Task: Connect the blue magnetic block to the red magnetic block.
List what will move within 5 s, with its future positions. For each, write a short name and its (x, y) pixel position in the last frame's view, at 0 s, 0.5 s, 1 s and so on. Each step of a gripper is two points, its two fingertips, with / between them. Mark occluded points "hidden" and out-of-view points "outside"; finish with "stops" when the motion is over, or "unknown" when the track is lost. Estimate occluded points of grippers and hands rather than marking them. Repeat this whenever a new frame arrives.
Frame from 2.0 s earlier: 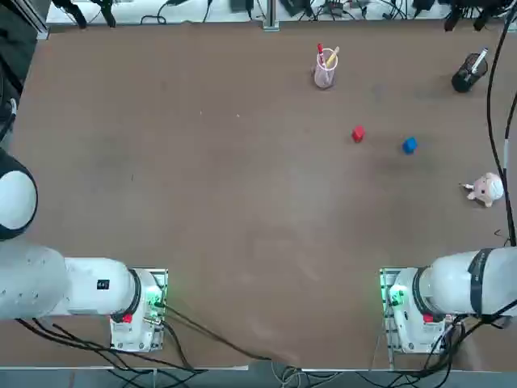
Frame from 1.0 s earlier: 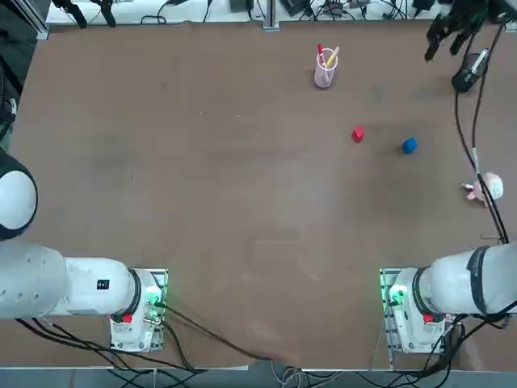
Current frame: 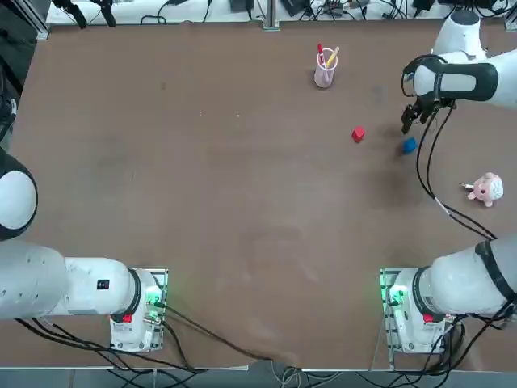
blue magnetic block: (410, 145) (410, 145) (410, 145) (410, 145) (411, 130) (403, 121) (397, 122) stops
right gripper: (404, 133)/(422, 122) (403, 144)/(421, 133) (402, 151)/(418, 141) (404, 151)/(416, 141) (406, 135)/(418, 128) (397, 125)/(410, 121) (391, 125)/(405, 122) (390, 115)/(407, 112) (379, 104)/(398, 99) (364, 113)/(381, 104) (355, 130)/(371, 119)

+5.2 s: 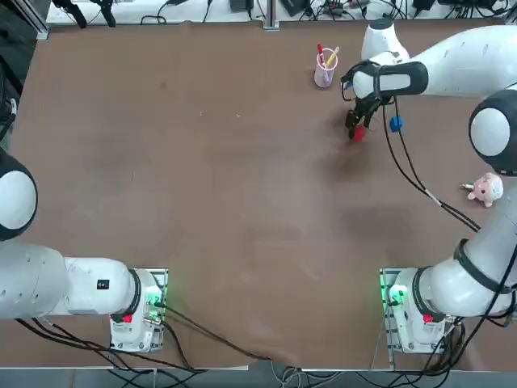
red magnetic block: (358, 134) (358, 134) (362, 128) (369, 118) (375, 116) (378, 120) (385, 122) stops
right gripper: (351, 138)/(366, 127) (351, 141)/(364, 131) (356, 135)/(368, 127) (362, 122)/(375, 122) (367, 115)/(379, 124) (372, 117)/(381, 129) (380, 118)/(387, 132) (381, 119)/(388, 132) (381, 119)/(389, 133) (388, 104)/(396, 124) (400, 72)/(417, 89)

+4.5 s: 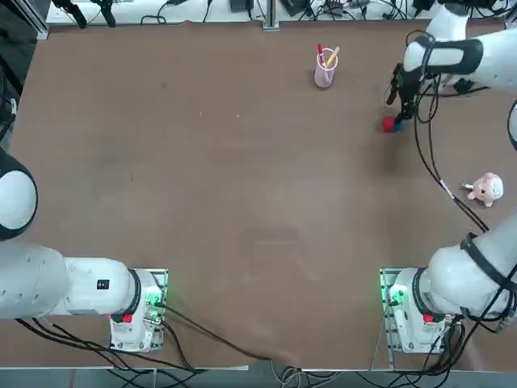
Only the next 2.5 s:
right gripper: (388, 104)/(396, 124) (400, 72)/(417, 89) (416, 48)/(439, 59) (430, 33)/(456, 36) (434, 26)/(463, 25) (435, 24)/(464, 23)

